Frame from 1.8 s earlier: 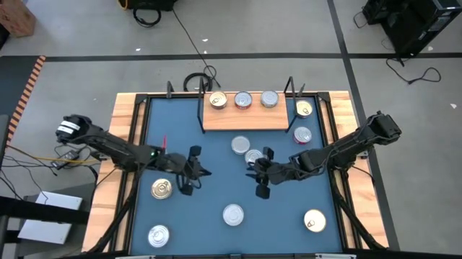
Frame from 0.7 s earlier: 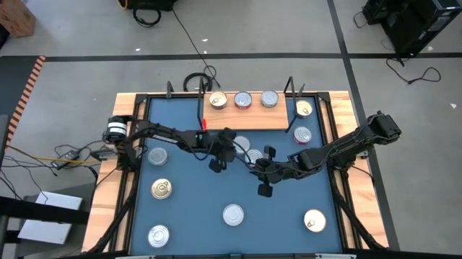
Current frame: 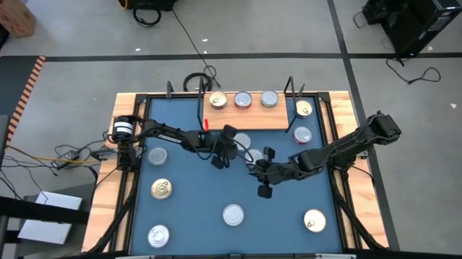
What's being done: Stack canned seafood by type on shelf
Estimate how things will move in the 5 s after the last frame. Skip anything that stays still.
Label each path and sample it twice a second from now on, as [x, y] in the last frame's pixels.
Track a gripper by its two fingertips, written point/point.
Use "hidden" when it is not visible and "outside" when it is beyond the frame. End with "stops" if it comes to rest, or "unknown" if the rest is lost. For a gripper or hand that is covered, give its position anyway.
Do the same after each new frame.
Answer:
green-labeled silver can: [242, 142] [240, 140] [232, 153] [232, 155] [232, 156] [232, 156] [232, 156] [232, 156] hidden hidden [232, 155]
robot's left gripper: [236, 146]/[235, 149] [235, 148]/[235, 148] [228, 156]/[228, 156] [225, 163]/[225, 163] [216, 164]/[216, 164] [215, 169]/[215, 169] [215, 171]/[215, 171] [215, 173]/[215, 173] [215, 174]/[215, 174] [213, 182]/[213, 182] [211, 185]/[211, 185]
robot's right gripper: [249, 174]/[249, 171] [249, 174]/[249, 171] [249, 175]/[249, 171] [249, 176]/[250, 172] [243, 171]/[245, 162] [243, 170]/[243, 156] [245, 169]/[242, 154] [244, 165]/[240, 150] [234, 167]/[227, 155] [237, 162]/[227, 155] [237, 162]/[227, 157]

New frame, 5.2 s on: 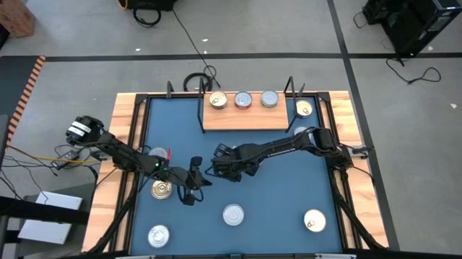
green-labeled silver can: [232, 155] [235, 155] [247, 128] [257, 105] [263, 97] [265, 94] [266, 94] hidden hidden hidden hidden
robot's right gripper: [236, 161]/[229, 156] [234, 160]/[228, 156] [243, 133]/[241, 126] [260, 108]/[261, 101] [263, 99]/[264, 94] [265, 97]/[266, 91] [266, 96]/[267, 90] [268, 95]/[269, 89] [270, 99]/[272, 91] [271, 104]/[273, 92] [270, 104]/[273, 93]

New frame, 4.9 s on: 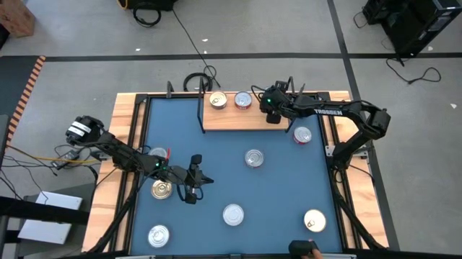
robot's left gripper: [213, 182]/[213, 182] [213, 182]/[213, 182] [213, 183]/[213, 183] [213, 187]/[213, 187] [205, 184]/[205, 184] [191, 188]/[191, 188] [176, 198]/[175, 202] [169, 215]/[167, 219] [166, 224]/[165, 228] [166, 224]/[164, 228] [164, 228]/[164, 228]
robot's right gripper: [270, 104]/[273, 93] [268, 105]/[271, 94] [257, 104]/[259, 97] [238, 117]/[238, 117] [234, 140]/[234, 140] [235, 161]/[235, 161] [238, 164]/[238, 164] stops

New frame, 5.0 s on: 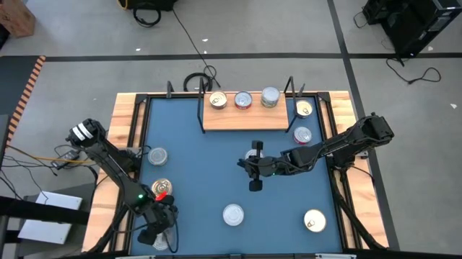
red-labeled silver can: [162, 240] [165, 235] [168, 230] [172, 223] [182, 207] [194, 195] [204, 188] stops
robot's left gripper: [164, 228]/[164, 228] [175, 211]/[175, 211] [171, 217]/[171, 218] [176, 218]/[175, 218] [189, 201]/[189, 201] [202, 187]/[202, 187] [213, 179]/[213, 179] [209, 183]/[209, 183] [195, 198]/[194, 200] [201, 191]/[199, 195] [201, 190]/[200, 194]

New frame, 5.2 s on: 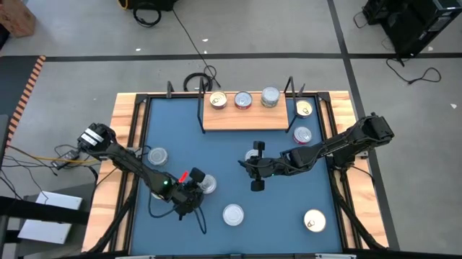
red-labeled silver can: [206, 184] [207, 190] [210, 194] [211, 190] [212, 187] [214, 189] stops
robot's left gripper: [201, 191]/[201, 192] [202, 191]/[202, 191] [209, 198]/[209, 198] [212, 195]/[212, 195] [213, 190]/[213, 190] [209, 192]/[208, 194] [206, 187]/[204, 191] [206, 188]/[204, 192] stops

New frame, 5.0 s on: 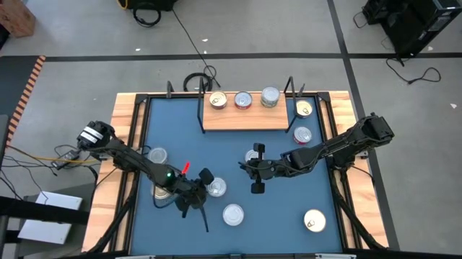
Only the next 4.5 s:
robot's left gripper: [208, 191]/[206, 193] [210, 188]/[207, 190] [211, 189]/[210, 189] [214, 196]/[214, 196] [219, 194]/[219, 194] [221, 189]/[221, 189] [217, 186]/[217, 186] [211, 181]/[211, 181] [211, 175]/[211, 175] [212, 174]/[212, 174]
robot's right gripper: [241, 168]/[241, 167] [241, 168]/[241, 167] [241, 168]/[241, 167] [241, 168]/[241, 168] [241, 169]/[241, 169] [241, 169]/[241, 169] [238, 180]/[238, 178] [229, 194]/[228, 190] [230, 194]/[228, 188] [230, 190]/[229, 187]

